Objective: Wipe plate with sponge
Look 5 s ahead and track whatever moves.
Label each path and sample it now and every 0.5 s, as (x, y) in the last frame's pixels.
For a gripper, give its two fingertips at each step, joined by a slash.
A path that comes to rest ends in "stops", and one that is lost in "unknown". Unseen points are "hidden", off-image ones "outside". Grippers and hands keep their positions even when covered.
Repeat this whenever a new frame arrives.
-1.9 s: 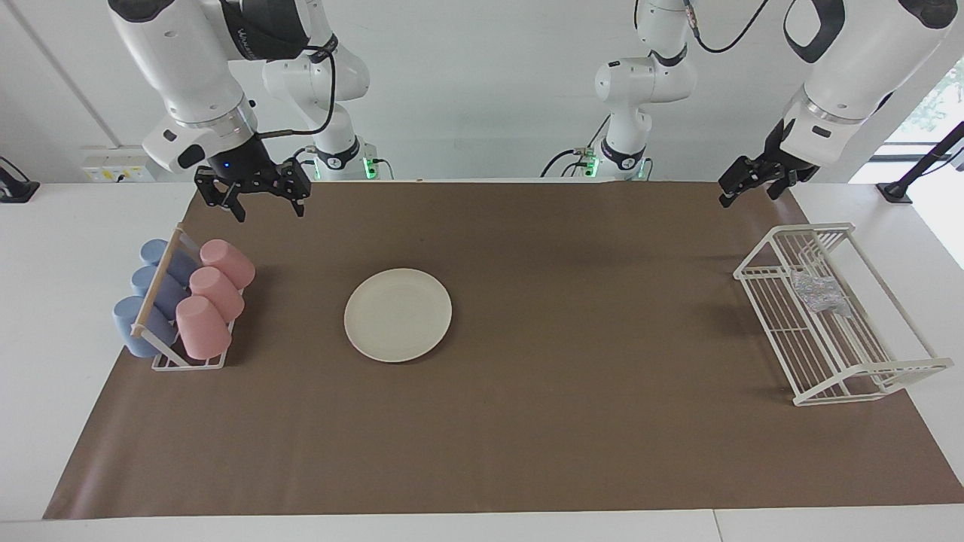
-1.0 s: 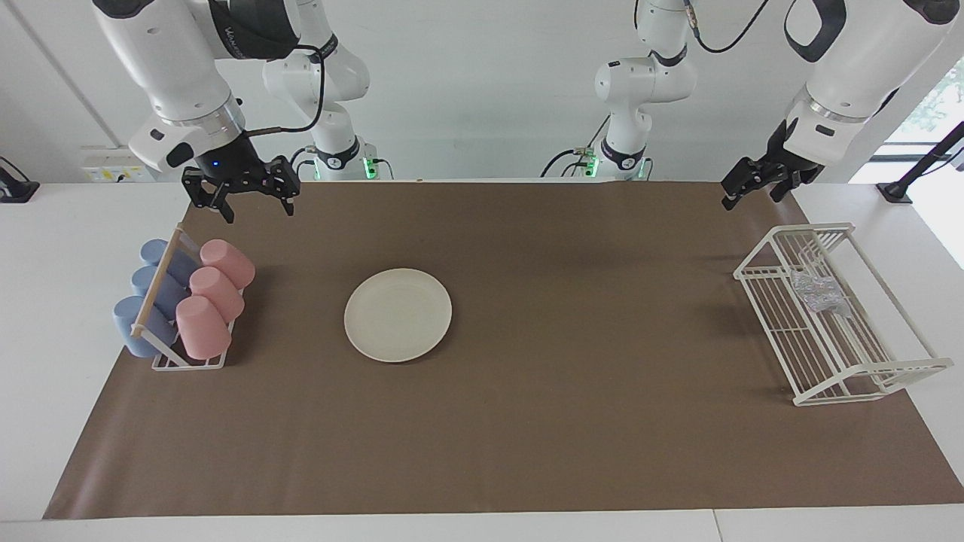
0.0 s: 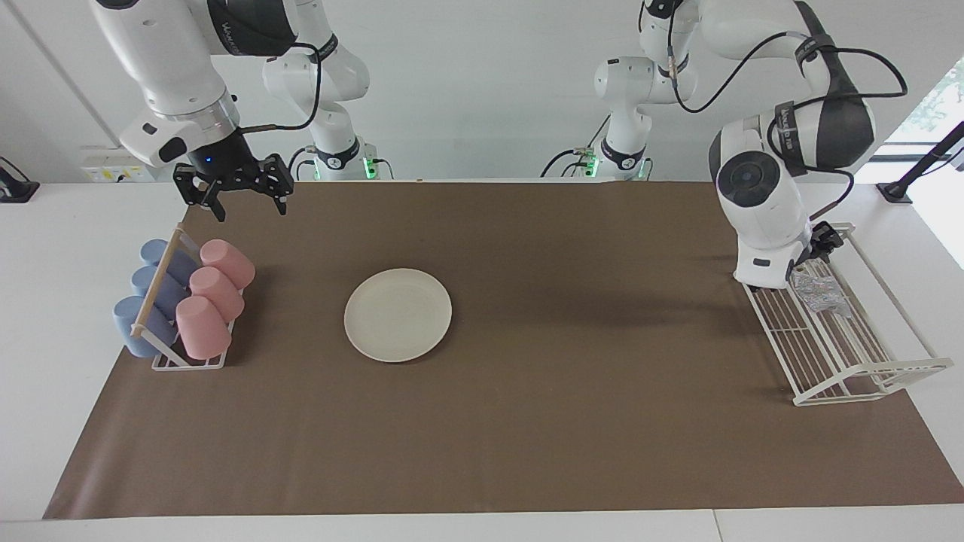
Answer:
silvery mesh sponge: (821, 294) (823, 294) (825, 296) (821, 293) (722, 231) (643, 206) (576, 205) (562, 200) stops
robot's left gripper: (784, 299)/(832, 271) (792, 312)/(836, 285) (815, 301)/(821, 297) (807, 280)/(809, 279) (733, 233)/(735, 232) (663, 209)/(663, 209) (591, 204)/(591, 205) (578, 198)/(578, 199) stops
robot's right gripper: (225, 218)/(282, 212) (228, 214)/(283, 216) (242, 207)/(286, 225) (314, 190)/(340, 221) (387, 166)/(402, 201) (457, 158)/(463, 193) (543, 163)/(544, 195) (557, 173)/(562, 202) (552, 177)/(561, 204) (557, 190)/(561, 202) (559, 196)/(560, 199)

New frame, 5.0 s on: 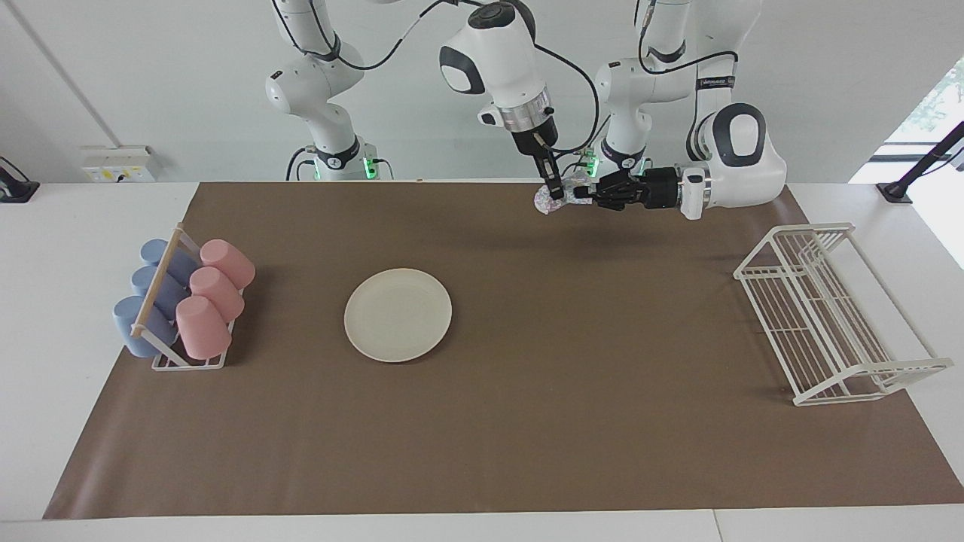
silvery mesh sponge: (562, 197) (549, 203) (487, 237) (422, 278) (405, 296) (390, 306) (403, 305) (407, 304) (389, 311) (387, 312) (415, 302)
robot's left gripper: (576, 193)/(576, 194) (582, 184)/(581, 202) (585, 185)/(584, 205) (593, 207)/(602, 224) (621, 221)/(641, 236) (626, 227)/(648, 242) stops
robot's right gripper: (558, 196)/(559, 199) (535, 208)/(536, 210) (460, 253)/(462, 255) (414, 281)/(417, 283) (403, 301)/(405, 303) (376, 319)/(378, 321) (394, 314)/(396, 316) (412, 308)/(414, 310) (376, 320)/(378, 322) (399, 313)/(401, 315) (411, 308)/(413, 310)

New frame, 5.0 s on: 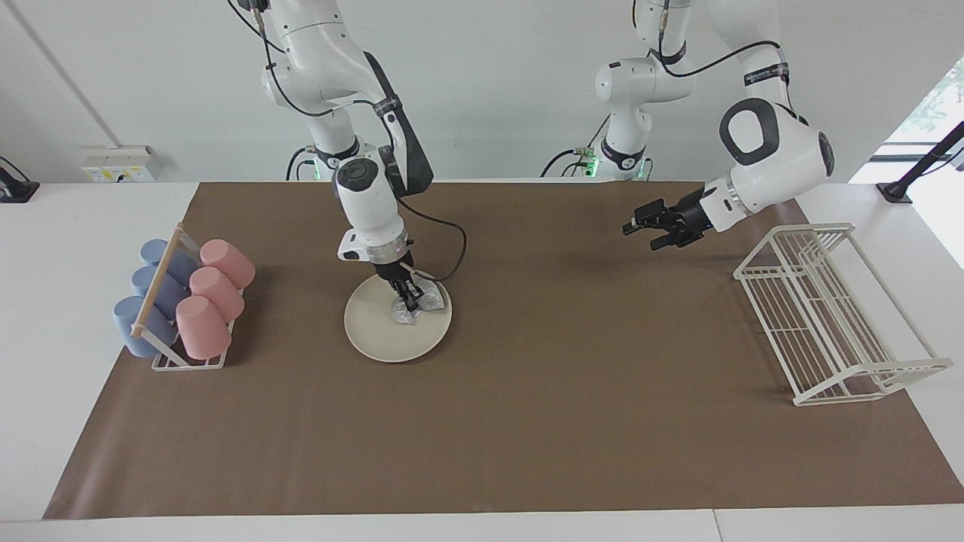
silvery mesh sponge: (417, 301) (422, 299) (452, 287) (482, 253) (514, 209) (531, 188) (532, 188) (532, 188) (532, 187) (533, 188) (544, 200)
robot's left gripper: (625, 232)/(650, 246) (625, 232)/(650, 246) (626, 232)/(650, 246) (613, 224)/(628, 240) (581, 205)/(585, 225) (566, 186)/(567, 207) (564, 175)/(565, 197) (549, 175)/(551, 193) (547, 184)/(547, 185) (548, 184)/(548, 185) (559, 199)/(559, 200)
robot's right gripper: (411, 308)/(413, 310) (418, 306)/(419, 309) (436, 298)/(438, 301) (477, 258)/(478, 261) (509, 210)/(510, 212) (527, 189)/(528, 192) (527, 189)/(528, 192) (527, 189)/(529, 192) (527, 189)/(528, 192) (519, 179)/(527, 197) (441, 185)/(473, 209)

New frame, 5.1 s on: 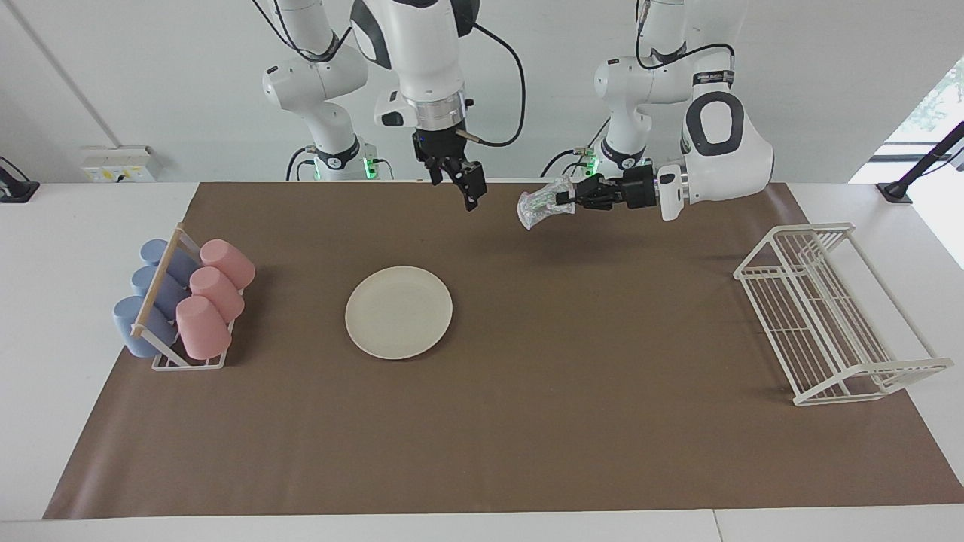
silvery mesh sponge: (547, 203) (581, 224) (624, 238) (714, 241) (778, 240) (809, 247) (823, 268) (824, 285) stops
robot's left gripper: (566, 204)/(566, 205) (598, 224)/(599, 224) (646, 236)/(648, 236) (713, 229)/(716, 228) (773, 234)/(776, 232) (805, 255)/(808, 253) (819, 282)/(822, 281) (808, 289)/(810, 288) (810, 294)/(812, 292) (796, 304)/(823, 283) (787, 309)/(827, 279)
robot's right gripper: (420, 190)/(456, 211) (299, 221)/(346, 230) (256, 222)/(308, 219) (237, 218)/(291, 215) (229, 217)/(283, 213) (221, 217)/(275, 213) (203, 217)/(257, 213) stops

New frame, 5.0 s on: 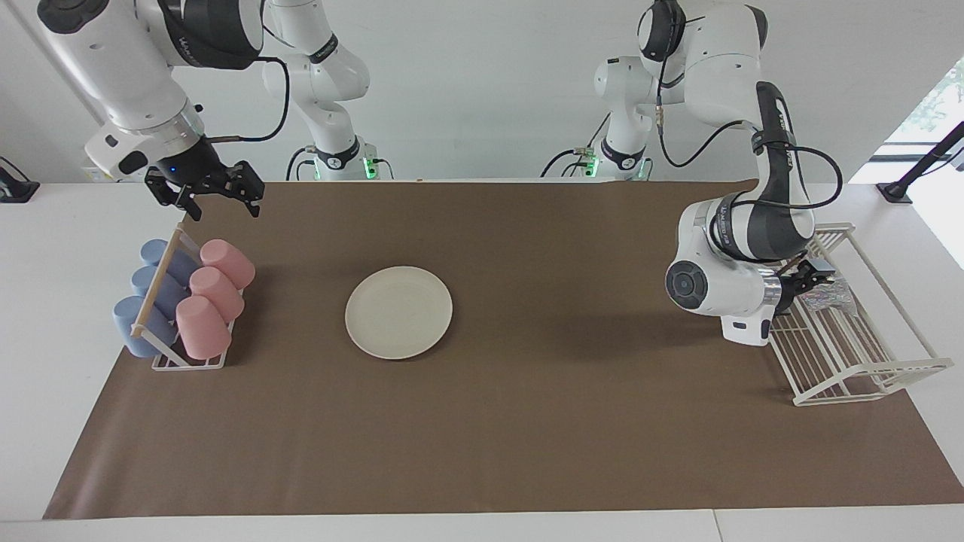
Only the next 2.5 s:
robot's left gripper: (787, 309)/(827, 279) (778, 304)/(820, 272) (772, 243)/(816, 217) (732, 185)/(775, 172) (715, 213)/(757, 203) (718, 204)/(762, 194)

